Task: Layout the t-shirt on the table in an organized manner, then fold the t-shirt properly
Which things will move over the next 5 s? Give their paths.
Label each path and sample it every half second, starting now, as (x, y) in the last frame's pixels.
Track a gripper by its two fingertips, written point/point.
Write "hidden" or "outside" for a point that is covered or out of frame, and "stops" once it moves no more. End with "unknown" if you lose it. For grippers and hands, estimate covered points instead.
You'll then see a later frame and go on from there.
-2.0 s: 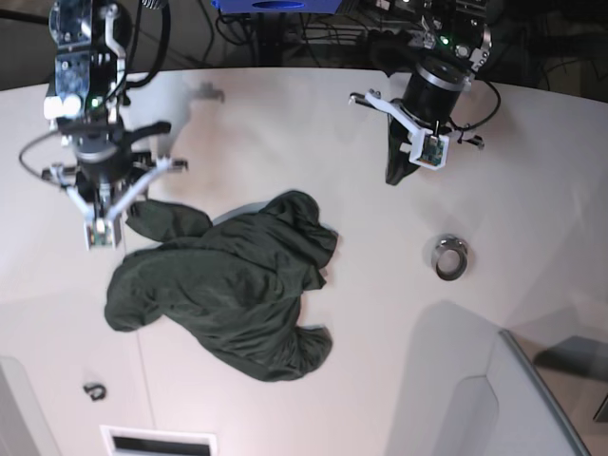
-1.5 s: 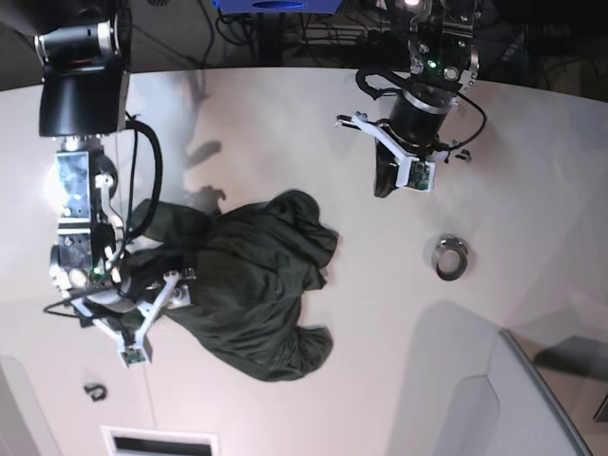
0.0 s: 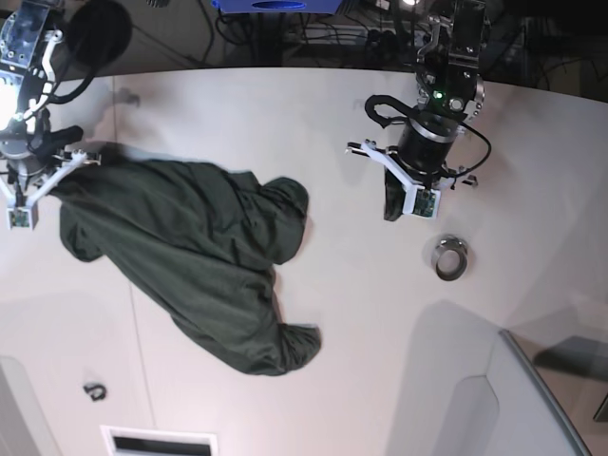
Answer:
dark green t-shirt: (197, 247) (193, 246) (193, 243) (196, 239) (197, 237) (196, 234) (186, 230) (161, 227) (139, 229) stops
robot's left gripper: (388, 213)/(388, 213) (287, 242)/(287, 242) (255, 218)/(255, 218) (277, 211)/(277, 211) (292, 206)/(292, 206) (308, 188)/(308, 188) (326, 215)/(326, 215) (333, 209)/(333, 209) (358, 168)/(358, 168) (434, 175)/(434, 175) (442, 172)/(442, 172)
robot's right gripper: (58, 194)/(56, 194) (89, 190)/(53, 186) (79, 263)/(43, 254) (94, 263)/(56, 258) (99, 253)/(64, 246) (46, 272)/(44, 272) (39, 289)/(37, 289) outside (16, 264)/outside (187, 187)/(144, 206) (204, 166)/(178, 178)

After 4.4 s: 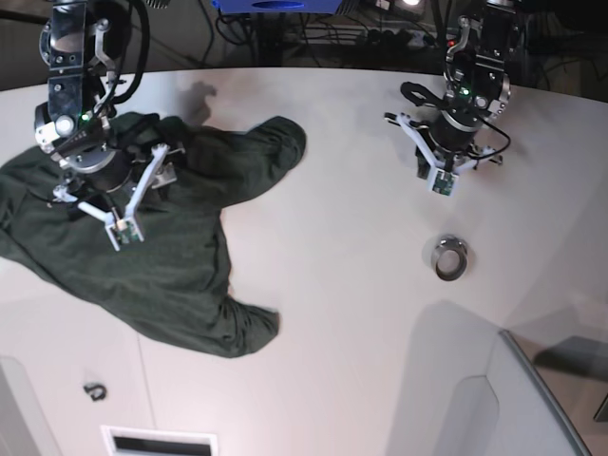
dark green t-shirt: (137, 231) (137, 231) (137, 231) (137, 231) (135, 233) (130, 241) (128, 242) (125, 230) stops
robot's left gripper: (419, 172)/(419, 172) (442, 174)/(442, 174) (411, 171)/(411, 171) (386, 173)/(386, 173) (447, 171)/(447, 171) (388, 159)/(388, 159) (220, 204)/(219, 203) (240, 191)/(240, 191) (393, 211)/(393, 211) (441, 176)/(441, 176) (440, 177)/(440, 177)
robot's right gripper: (168, 207)/(123, 223) (207, 160)/(175, 175) (173, 232)/(173, 232) (208, 168)/(171, 190) (192, 170)/(186, 173) (179, 229)/(175, 231) (161, 228)/(158, 229) (105, 132)/(102, 132) (162, 216)/(122, 229) (231, 228)/(207, 244) (232, 243)/(231, 243)

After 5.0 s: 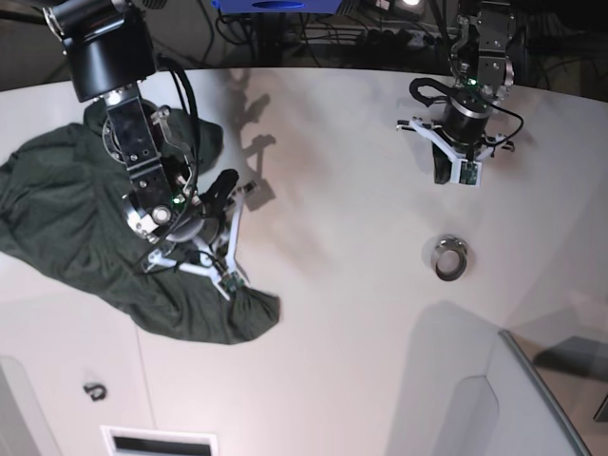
dark green t-shirt: (123, 226) (123, 226) (127, 226) (142, 222) (141, 219) (139, 214) (136, 205) (133, 199) (133, 199) (135, 198) (144, 196)
robot's left gripper: (440, 177)/(440, 177) (440, 174)/(440, 174) (437, 169)/(437, 169) (438, 169)/(438, 169) (438, 169)/(438, 169) (436, 174)/(436, 174) (437, 174)/(437, 174) (437, 174)/(437, 174) (439, 173)/(439, 173) (440, 174)/(440, 174) (452, 185)/(452, 185)
robot's right gripper: (232, 243)/(231, 243) (237, 254)/(218, 267) (231, 244)/(230, 245) (180, 352)/(179, 353) (188, 285)/(157, 300) (200, 153)/(173, 167) (142, 143)/(121, 153) (260, 177)/(240, 192) (251, 193)/(221, 211) (252, 199)/(249, 202) (284, 167)/(281, 171)

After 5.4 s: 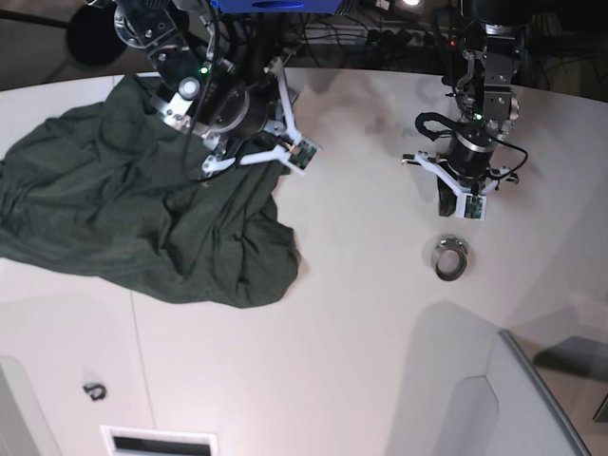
dark green t-shirt: (152, 194) (171, 199) (191, 204) (225, 212) (255, 219) (255, 219) (251, 218) (236, 210) (231, 200) (234, 199) (237, 196)
robot's left gripper: (446, 210)/(445, 210) (219, 232)/(219, 232) (265, 218)/(265, 218) (327, 247)/(327, 247) (289, 207)/(289, 207) (318, 192)/(318, 192) (363, 202)/(363, 202) (387, 222)/(387, 222) (356, 198)/(356, 198) (330, 157)/(330, 157) (359, 129)/(359, 129)
robot's right gripper: (296, 123)/(279, 145) (40, 229)/(2, 222) outside (45, 251)/(17, 237) (72, 275)/(44, 262) (73, 225)/(44, 209) (88, 218)/(59, 201) (28, 176)/(27, 175) (59, 113)/(58, 112) (26, 208)/outside (74, 238)/(34, 230)

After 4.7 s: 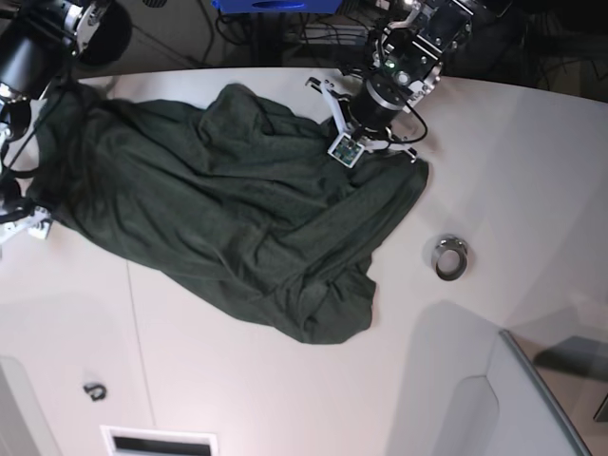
dark green t-shirt: (235, 199) (238, 194) (238, 194) (257, 190) (262, 190) (262, 190) (265, 192) (279, 190) stops
robot's left gripper: (335, 150)/(335, 149) (397, 163)/(397, 163) (268, 207)/(268, 207) (336, 169)/(335, 169) (336, 216)/(336, 216) (333, 214)/(333, 214) (330, 219)/(330, 219) (327, 217)/(327, 217) (331, 205)/(330, 205) (330, 202)/(330, 202) (333, 198)/(333, 198)
robot's right gripper: (51, 229)/(15, 214) (77, 235)/(35, 229) (89, 214)/(47, 210) (77, 250)/(38, 243) (78, 241)/(42, 232) (97, 217)/(74, 211) (71, 248)/(68, 248) (151, 123)/(141, 128) (132, 204)/(97, 215) (165, 198)/(133, 206) (147, 204)/(146, 204)

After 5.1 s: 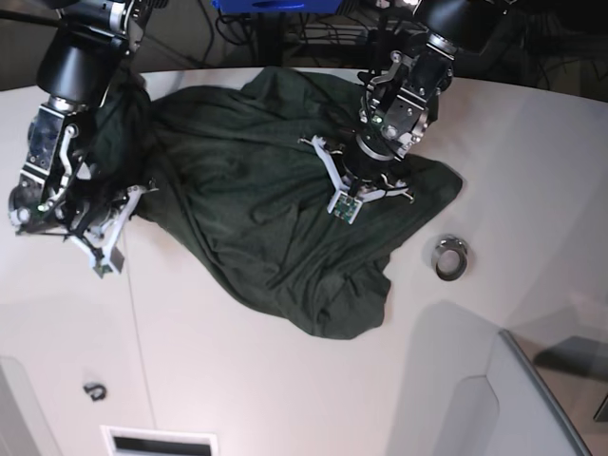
dark green t-shirt: (278, 187) (242, 202) (237, 203) (238, 202) (230, 200) (218, 198) (207, 194) stops
robot's left gripper: (335, 197)/(335, 197) (335, 200)/(335, 200) (332, 203)/(332, 203) (309, 198)/(309, 198) (335, 189)/(335, 189) (329, 198)/(328, 198) (387, 176)/(387, 176) (435, 167)/(435, 167) (447, 142)/(440, 142) (458, 121)/(420, 128) (427, 157)/(391, 165)
robot's right gripper: (142, 213)/(141, 213) (73, 373)/(72, 373) (103, 359)/(87, 357) (76, 243)/(41, 235) (85, 210)/(80, 208) (20, 194)/(16, 192) (23, 199)/(15, 193) (45, 148)/(18, 121) (38, 167)/(18, 140) (45, 150)/(45, 150) (46, 149)/(45, 148)

